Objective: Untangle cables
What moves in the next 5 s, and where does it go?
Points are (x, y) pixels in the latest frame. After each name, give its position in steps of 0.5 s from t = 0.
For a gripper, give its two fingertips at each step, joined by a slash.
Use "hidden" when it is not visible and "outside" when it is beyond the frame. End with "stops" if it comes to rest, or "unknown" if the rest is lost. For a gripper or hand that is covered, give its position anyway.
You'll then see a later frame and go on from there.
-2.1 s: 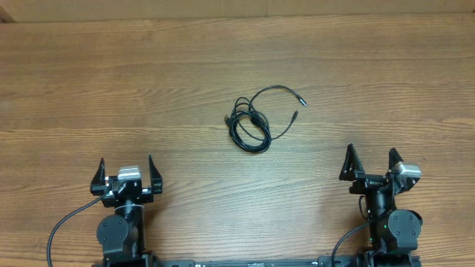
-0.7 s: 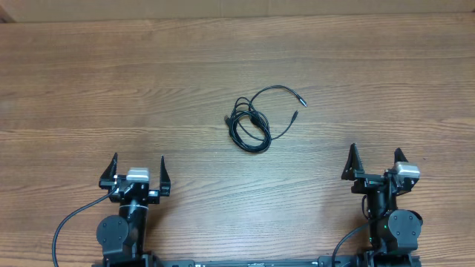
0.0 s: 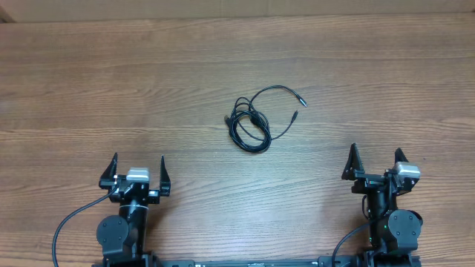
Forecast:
robot's left gripper: (120, 154)/(162, 158) (120, 154)/(162, 158) (120, 154)/(162, 158) (120, 154)/(162, 158) (118, 149)/(161, 151) (107, 143)/(153, 152) (121, 145)/(165, 164) (118, 176)/(169, 191) (148, 187)/(190, 206) (155, 188)/(184, 202) (165, 161)/(184, 159)
robot's right gripper: (354, 146)/(394, 150) (354, 146)/(394, 150) (354, 146)/(394, 150) (354, 146)/(394, 150) (354, 146)/(394, 150) (342, 147)/(383, 140) (365, 160)/(418, 149) (370, 159)/(421, 150) (345, 190)/(380, 168) (346, 184)/(387, 159) (370, 158)/(420, 147)

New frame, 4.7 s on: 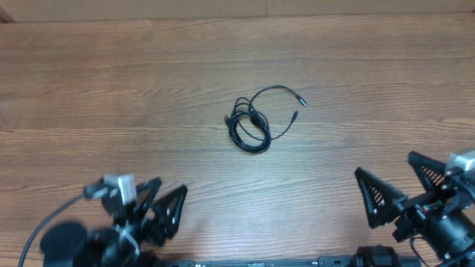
robot's left gripper: (161, 179)/(184, 186) (175, 155)/(195, 151) (227, 137)/(254, 146) (202, 125)/(233, 133) (176, 115)/(213, 124) (163, 114)/(205, 131) stops
robot's right gripper: (359, 169)/(405, 152) (374, 154)/(424, 145) (358, 133)/(403, 134) (317, 115)/(347, 122) (265, 137)/(297, 128) (256, 131)/(283, 121) (251, 139)/(272, 128) (234, 139)/(251, 122) (237, 148)/(249, 136) (239, 146)/(242, 143) (243, 145)/(243, 145)

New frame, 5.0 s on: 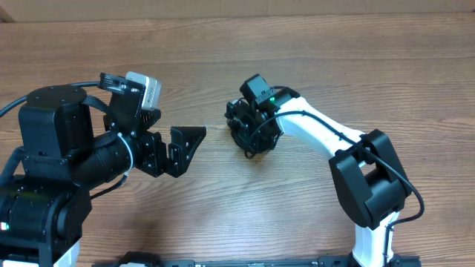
tangled black cable bundle: (257, 122) (252, 114) (251, 104) (261, 84) (262, 85) (264, 81) (265, 82) (264, 92) (262, 106) (260, 119) (260, 119)
robot's left gripper: (162, 114)/(204, 131) (162, 114)/(204, 130) (158, 112)/(201, 128) (159, 113)/(200, 127) (184, 86)/(219, 96) (232, 104)/(263, 115) (224, 100)/(256, 122) (218, 81)/(246, 110) (225, 85)/(225, 85) (219, 86)/(231, 95) (230, 100)/(244, 108)
robot's right gripper: (243, 145)/(243, 145) (240, 104)/(240, 104) (249, 65)/(249, 65) (262, 34)/(262, 34) (266, 33)/(266, 33) (265, 29)/(265, 29) (265, 32)/(265, 32) (253, 39)/(253, 39) (240, 47)/(240, 47) (277, 53)/(309, 39) (274, 78)/(301, 69)

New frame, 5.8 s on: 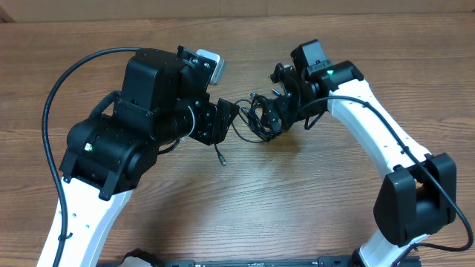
tangled black cable bundle: (260, 119) (260, 119) (260, 119) (260, 119) (261, 119) (261, 118) (262, 117) (263, 117) (263, 117) (263, 117) (270, 88)
robot's left gripper: (211, 98)/(237, 109) (207, 101)/(235, 112) (203, 100)/(233, 111) (202, 98)/(234, 111) (201, 101)/(234, 113) (200, 101)/(234, 114) (198, 100)/(234, 114) (196, 103)/(232, 116) (194, 102)/(231, 115) stops
robot's right gripper: (263, 123)/(291, 112) (255, 130)/(280, 119) (249, 137)/(271, 125) (239, 146)/(258, 133) (234, 148)/(246, 137) (237, 143)/(259, 125) (259, 121)/(285, 110) (263, 106)/(291, 94) (265, 119)/(289, 110) (275, 119)/(275, 119) (271, 68)/(271, 68)

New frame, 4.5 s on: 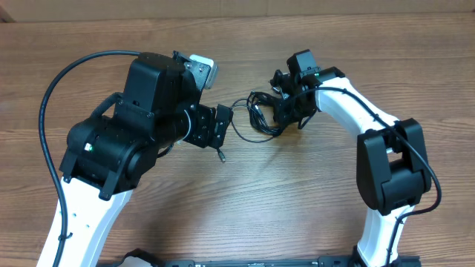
tangled black cable bundle: (263, 117) (270, 88) (273, 66) (277, 62) (272, 75) (256, 91) (252, 88) (255, 84) (253, 82) (251, 84) (259, 85)
robot's left gripper: (193, 102)/(231, 115) (191, 104)/(229, 117) (192, 103)/(231, 117) (214, 92)/(251, 88) (209, 82)/(246, 72) (214, 89)/(240, 71) (216, 86)/(239, 70) (232, 78)/(257, 65) (244, 72)/(267, 70) (249, 71)/(266, 71) (252, 74)/(266, 74)
robot's right gripper: (275, 119)/(275, 119) (271, 68)/(271, 68) (280, 27)/(280, 27) (283, 31)/(283, 31) (274, 47)/(274, 47) (261, 63)/(261, 63) (250, 70)/(250, 70) (251, 70)/(251, 70) (249, 74)/(249, 74) (248, 76)/(248, 76) (252, 73)/(252, 73)

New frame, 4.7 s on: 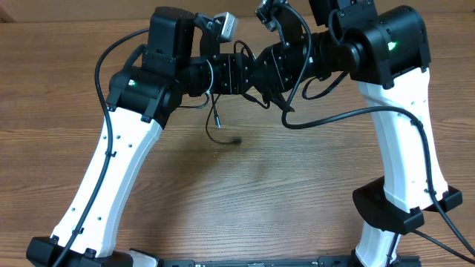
tangled black cable bundle: (250, 85) (265, 85) (274, 87) (261, 89) (259, 84) (273, 81) (288, 78) (258, 103) (214, 136) (156, 172) (158, 171)
robot's left gripper: (251, 71)/(265, 71) (245, 75)/(267, 75) (244, 83)/(266, 83) (223, 73)/(249, 79) (231, 71)/(231, 71) (227, 81)/(227, 81) (222, 85)/(222, 85) (180, 91)/(180, 91) (183, 86)/(183, 86) (180, 85)/(188, 88) (136, 113)/(167, 113)
robot's right gripper: (248, 76)/(248, 76) (260, 68)/(260, 68) (275, 56)/(275, 56) (259, 64)/(259, 64) (246, 71)/(246, 71) (283, 50)/(283, 50) (332, 38)/(332, 38) (341, 37)/(341, 37) (302, 47)/(341, 50) (266, 76)/(299, 72) (258, 93)/(291, 86)

